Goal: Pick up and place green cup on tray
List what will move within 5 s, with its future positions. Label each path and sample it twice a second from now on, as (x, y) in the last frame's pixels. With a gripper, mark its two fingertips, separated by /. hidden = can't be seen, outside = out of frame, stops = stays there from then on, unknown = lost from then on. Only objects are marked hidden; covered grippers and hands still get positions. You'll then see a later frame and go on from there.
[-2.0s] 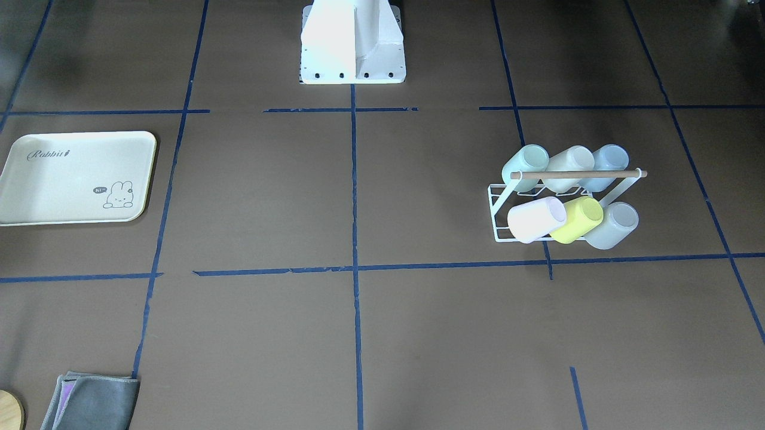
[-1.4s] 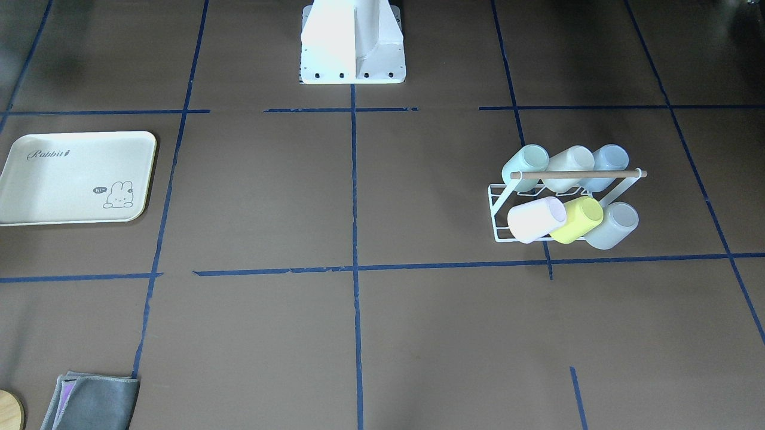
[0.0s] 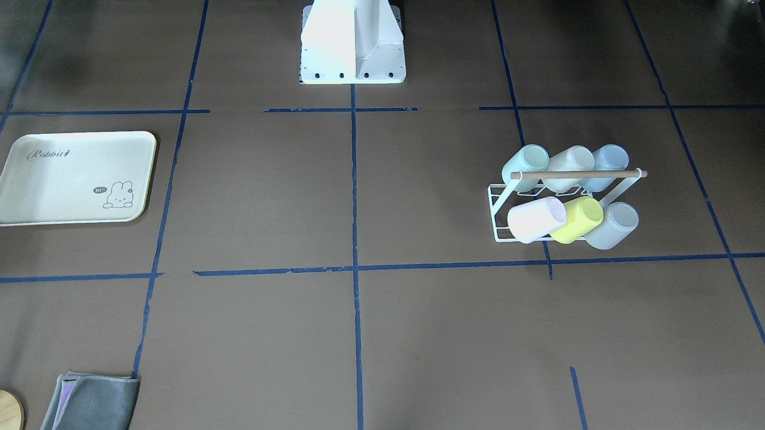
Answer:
robot's left gripper: outside outside outside/(747, 152) outside/(722, 153) stops
robot's right gripper: outside outside outside (15, 180)/outside (20, 175)/outside (17, 175)/outside (15, 175)/outside (9, 174)/outside (7, 174)/outside (3, 173)/outside (5, 173)/(2, 173)

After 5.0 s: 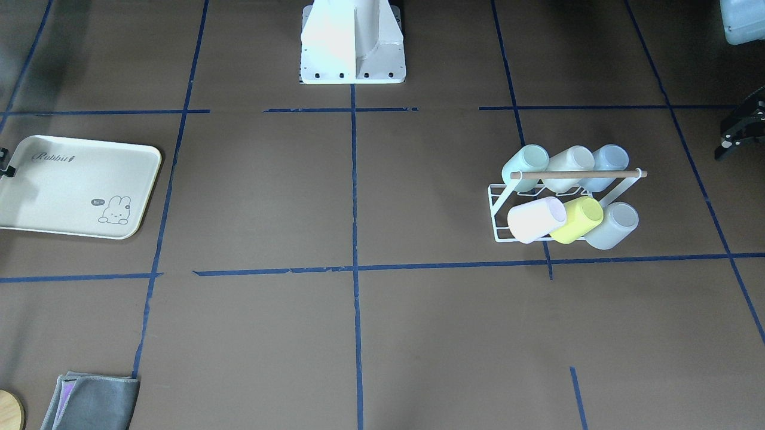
white rabbit tray: (75, 186) (125, 187) (174, 187) (226, 187) (280, 185) (334, 183) (359, 186) stops
robot's left gripper: outside/(719, 156) outside/(720, 156) outside/(720, 156) outside/(720, 156) outside/(720, 156) outside/(720, 157) outside/(720, 158) outside/(716, 162) (760, 178)/(694, 156) (714, 140)/(651, 124) (686, 123)/(649, 106)
robot's right gripper: (5, 173)/(2, 172) (23, 165)/(20, 165) (66, 171)/(64, 171) (181, 180)/(179, 180) (257, 174)/(255, 175) (283, 175)/(281, 175) (291, 173)/(281, 176) (295, 168)/(262, 178) (265, 169)/(224, 176) (196, 182)/(150, 187) (129, 185)/(81, 191)

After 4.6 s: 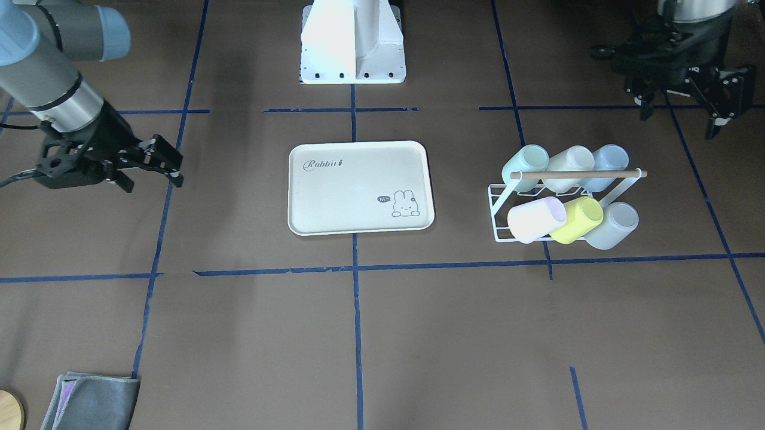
robot's left gripper: (710, 135)/(650, 118) (676, 121)/(646, 103) (587, 120)/(592, 103) (544, 134)/(568, 115) (521, 142)/(552, 121) (506, 156)/(539, 135) (498, 166)/(530, 144) (505, 173)/(536, 151) (515, 178)/(544, 155) stops
robot's right gripper: (181, 183)/(135, 188) (120, 185)/(71, 191) (77, 184)/(25, 191) (69, 182)/(17, 189) stops

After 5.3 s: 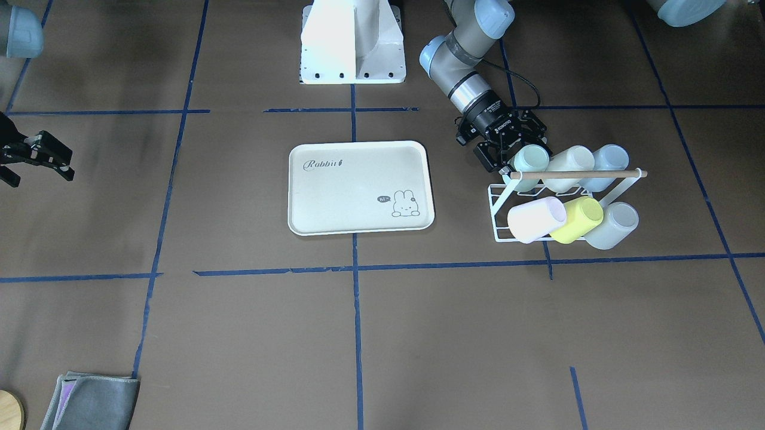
pale green cup: (525, 167) (525, 167) (525, 166) (527, 163) (530, 160) (533, 157) (539, 154) (546, 152) (556, 147) (567, 137) (583, 104)
robot's left gripper: (521, 180)/(550, 158) (522, 179)/(549, 158) (523, 178)/(545, 161) (525, 178)/(547, 160) (526, 175)/(548, 158) (530, 171)/(552, 154) (533, 169)/(555, 152) (540, 167)/(562, 151) (555, 160)/(576, 144) (570, 149)/(590, 134) (588, 113)/(603, 104)

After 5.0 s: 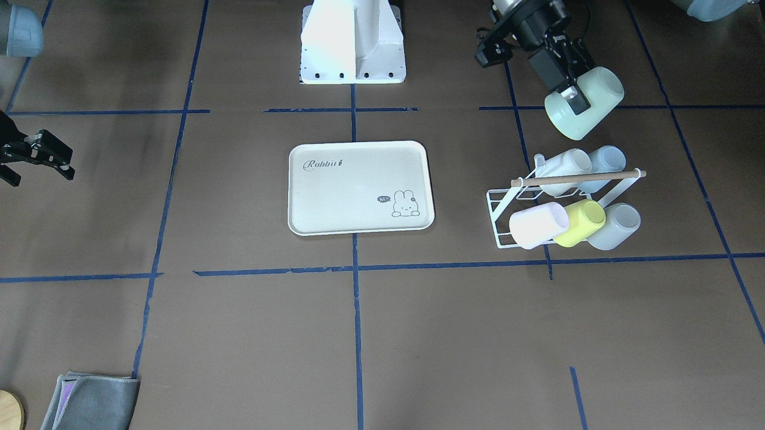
pale green cup: (583, 103) (546, 101) (506, 109) (459, 125) (410, 141) (385, 148) (369, 163) (359, 168) (353, 174) (355, 180) (356, 183)
robot's left gripper: (588, 112)/(602, 104) (560, 103)/(553, 105) (513, 116)/(487, 121) (464, 130)/(430, 130) (425, 158)/(392, 148) (395, 168)/(364, 154) (378, 186)/(350, 169) (371, 191)/(345, 172) (366, 191)/(341, 172) (370, 198)/(345, 180) (370, 200)/(346, 183)

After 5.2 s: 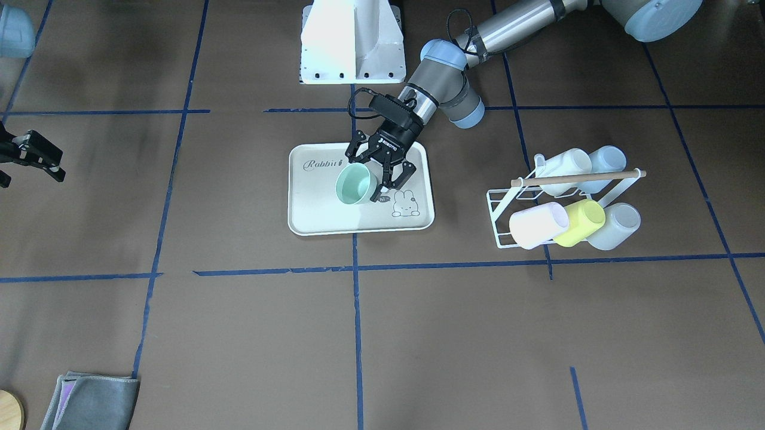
robot's left gripper: (370, 200)/(346, 183) (370, 200)/(346, 183) (371, 200)/(345, 182) (373, 200)/(344, 180) (375, 198)/(342, 175) (364, 180)/(329, 155) (379, 149)/(336, 126) (516, 201)/(460, 174) (753, 221)/(683, 202) outside outside
robot's right gripper: (61, 178)/(10, 184) (61, 178)/(10, 184) (61, 178)/(10, 184) (61, 178)/(10, 184) (61, 178)/(10, 184) (61, 178)/(10, 184) (54, 177)/(3, 183) (38, 177)/outside outside outside outside

